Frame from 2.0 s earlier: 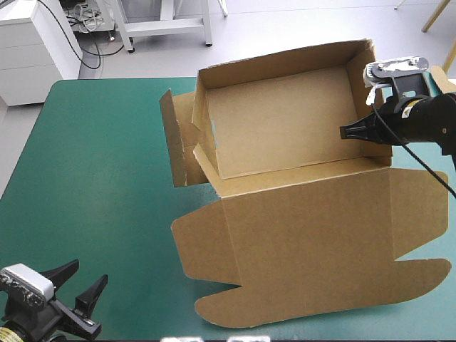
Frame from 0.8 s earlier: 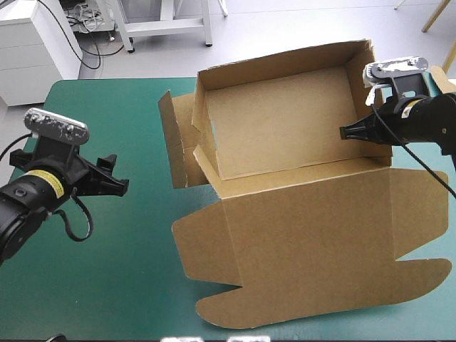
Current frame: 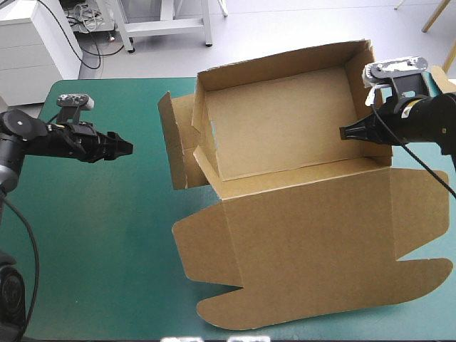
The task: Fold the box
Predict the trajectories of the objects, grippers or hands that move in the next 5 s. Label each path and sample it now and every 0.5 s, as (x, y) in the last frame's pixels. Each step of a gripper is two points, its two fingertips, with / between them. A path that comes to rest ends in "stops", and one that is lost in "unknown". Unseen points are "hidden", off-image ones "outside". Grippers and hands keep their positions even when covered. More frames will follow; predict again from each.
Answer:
brown cardboard box: (301, 188) (299, 187) (294, 185) (291, 185) (292, 186) (293, 187) (294, 190) (288, 194) (277, 191) (268, 193) (266, 207)
left gripper: (116, 134)/(132, 148) (166, 142)/(167, 146) (180, 138)/(180, 143) (190, 134)/(190, 138) (194, 129)/(194, 133) (198, 124)/(198, 128) (204, 128)/(204, 132) (204, 133)/(204, 138) (193, 131)/(197, 135) (185, 133)/(194, 135) (189, 143)/(198, 145)
right gripper: (368, 130)/(378, 130) (366, 129)/(376, 128) (356, 127)/(366, 127) (350, 126)/(360, 126) (348, 126)/(358, 126) (346, 127)/(356, 126) (337, 128)/(347, 127) (325, 130)/(335, 129) (317, 132)/(327, 131) (313, 138)/(322, 137) (311, 151)/(320, 150)

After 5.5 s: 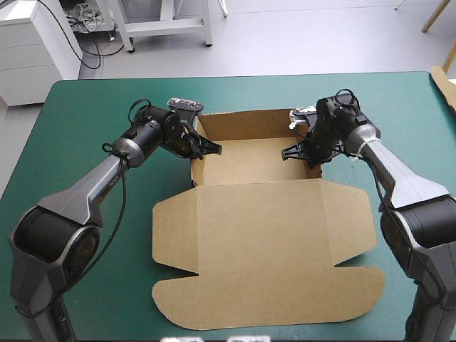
brown cardboard box: (264, 221) (268, 219) (267, 219) (267, 219) (267, 219) (267, 219) (268, 218) (295, 216) (370, 208) (394, 208) (399, 209)
left gripper: (192, 153)/(202, 155) (190, 150)/(204, 152) (177, 121)/(199, 120) (160, 87)/(180, 95) (131, 164)/(145, 172) (119, 236)/(124, 241) (112, 259)/(117, 262) stops
right gripper: (309, 163)/(317, 162) (300, 148)/(318, 144) (308, 132)/(329, 130) (313, 126)/(335, 126) (307, 136)/(327, 133) (301, 146)/(319, 142) (305, 142)/(313, 140) (331, 140)/(337, 139) (430, 146)/(437, 147) (453, 152)/(455, 155) (455, 129)/(455, 132)

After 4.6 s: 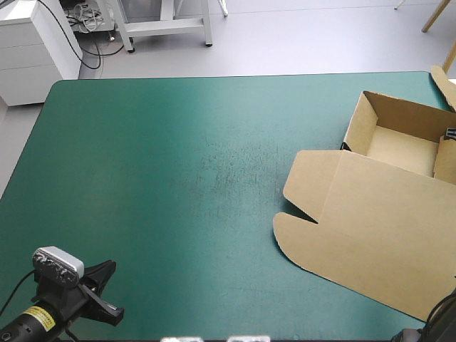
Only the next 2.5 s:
right gripper: (455, 154)/(455, 157) (455, 118)/(455, 122) (393, 152)/(444, 151) (377, 223)/(427, 219) (371, 253)/(418, 250) (371, 252)/(417, 249)

